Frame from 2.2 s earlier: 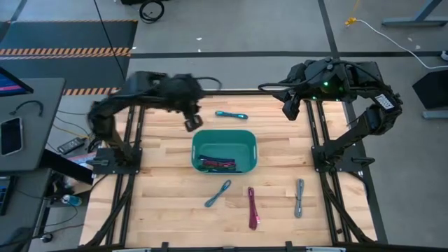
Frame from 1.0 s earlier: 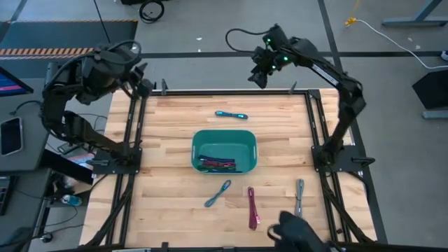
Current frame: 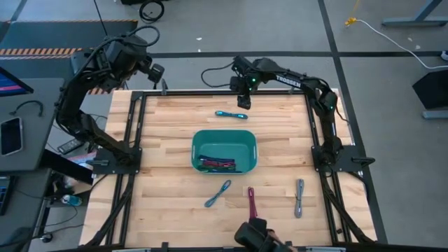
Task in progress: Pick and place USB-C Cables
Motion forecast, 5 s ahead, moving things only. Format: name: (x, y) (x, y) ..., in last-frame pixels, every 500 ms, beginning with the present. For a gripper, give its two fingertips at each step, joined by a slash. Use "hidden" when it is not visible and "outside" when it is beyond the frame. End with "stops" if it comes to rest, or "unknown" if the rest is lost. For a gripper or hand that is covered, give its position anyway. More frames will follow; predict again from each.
robot's right gripper: (238, 104)/(240, 95) (241, 119)/(243, 111) (243, 123)/(245, 115) (241, 124)/(243, 116) (240, 125)/(242, 117) (237, 126)/(239, 118) (235, 125)/(237, 117) (240, 117)/(242, 110) (242, 121)/(245, 114) (240, 116)/(242, 108) (241, 119)/(242, 111)

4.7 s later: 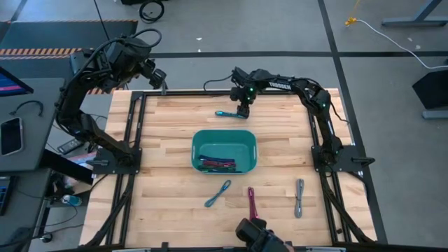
teal coiled cable: (232, 115) (232, 115) (232, 115) (232, 114) (232, 115) (226, 106) (219, 103) (214, 109) (209, 115) (214, 133) (219, 152)
robot's right gripper: (239, 114)/(241, 106) (241, 119)/(242, 110) (241, 121)/(242, 112) (241, 121)/(243, 114) (243, 120)/(243, 119) (238, 111)/(238, 110) (225, 89)/(226, 88) (227, 92)/(228, 91) (224, 119)/(224, 118) (229, 148)/(229, 147) (235, 158)/(235, 157)

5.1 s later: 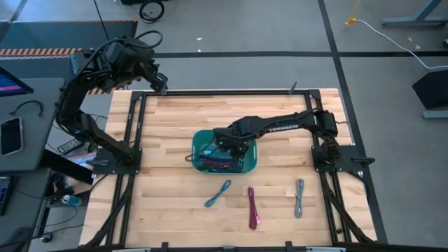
robot's left gripper: (154, 61)/(159, 65) (154, 61)/(159, 65) (154, 61)/(159, 65) (154, 61)/(159, 65) (155, 62)/(160, 66) (171, 90)/(175, 94) (178, 143)/(181, 146) (192, 175)/(196, 177) (210, 182)/(213, 184) (225, 169)/(226, 175) (218, 147)/(219, 154)
robot's right gripper: (236, 157)/(236, 156) (237, 154)/(237, 154) (236, 157)/(236, 157) (238, 157)/(239, 155) (237, 157)/(238, 152) (238, 126)/(240, 120) (245, 109)/(248, 104) (246, 108)/(249, 102) (245, 139)/(247, 133) (279, 168)/(282, 162) (293, 193)/(298, 190)

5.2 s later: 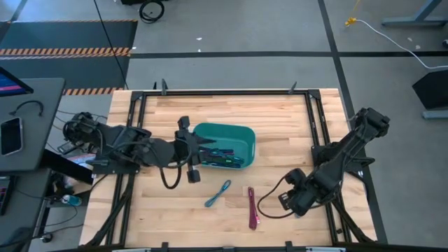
gray coiled cable: (299, 198) (299, 198) (299, 198) (299, 198) (295, 202) (270, 178) (252, 143) (241, 139) (230, 153) (226, 159) (227, 161)
robot's left gripper: (217, 141)/(218, 148) (216, 133)/(218, 139) (216, 133)/(219, 139) (216, 133)/(218, 139) (216, 133)/(218, 139) (215, 136)/(217, 143) (210, 138)/(211, 144) (205, 138)/(207, 144) stops
robot's right gripper: (293, 200)/(299, 198) (299, 199)/(307, 196) (295, 196)/(305, 195) (295, 195)/(304, 195) (297, 198)/(298, 198) (264, 182)/(265, 181) (249, 136)/(249, 136) (224, 140)/(224, 139) (222, 162)/(222, 162) (224, 155)/(224, 155) (225, 162)/(225, 161)

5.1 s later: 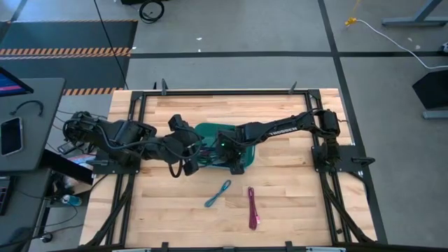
robot's left gripper: (204, 138)/(207, 143) (204, 138)/(207, 143) (203, 142)/(205, 147) (200, 157)/(202, 162) (203, 161)/(205, 166) (212, 181)/(215, 186) (217, 195)/(222, 201) (214, 191)/(222, 199) (219, 189)/(226, 197) (219, 190)/(225, 198) (215, 195)/(222, 202)
robot's right gripper: (226, 164)/(225, 162) (226, 162)/(225, 158) (219, 143)/(219, 136) (253, 78)/(256, 71) (277, 65)/(282, 58) (286, 62)/(292, 56) (285, 64)/(290, 57) (283, 67)/(288, 59) stops

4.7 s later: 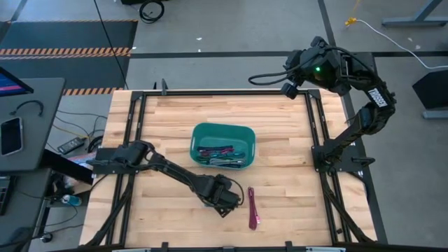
blue coiled cable: (218, 194) (218, 195) (221, 200) (227, 195) hidden (224, 150) (220, 149) (216, 149) (218, 151) stops
robot's left gripper: (214, 193)/(220, 201) (216, 197)/(222, 203) (220, 203)/(221, 204) (226, 197)/(226, 198) (217, 160)/(217, 161) (223, 136)/(223, 137) (222, 127)/(222, 127) (213, 144)/(213, 144) (218, 150)/(218, 151) (219, 156)/(219, 156) (221, 156)/(221, 158)

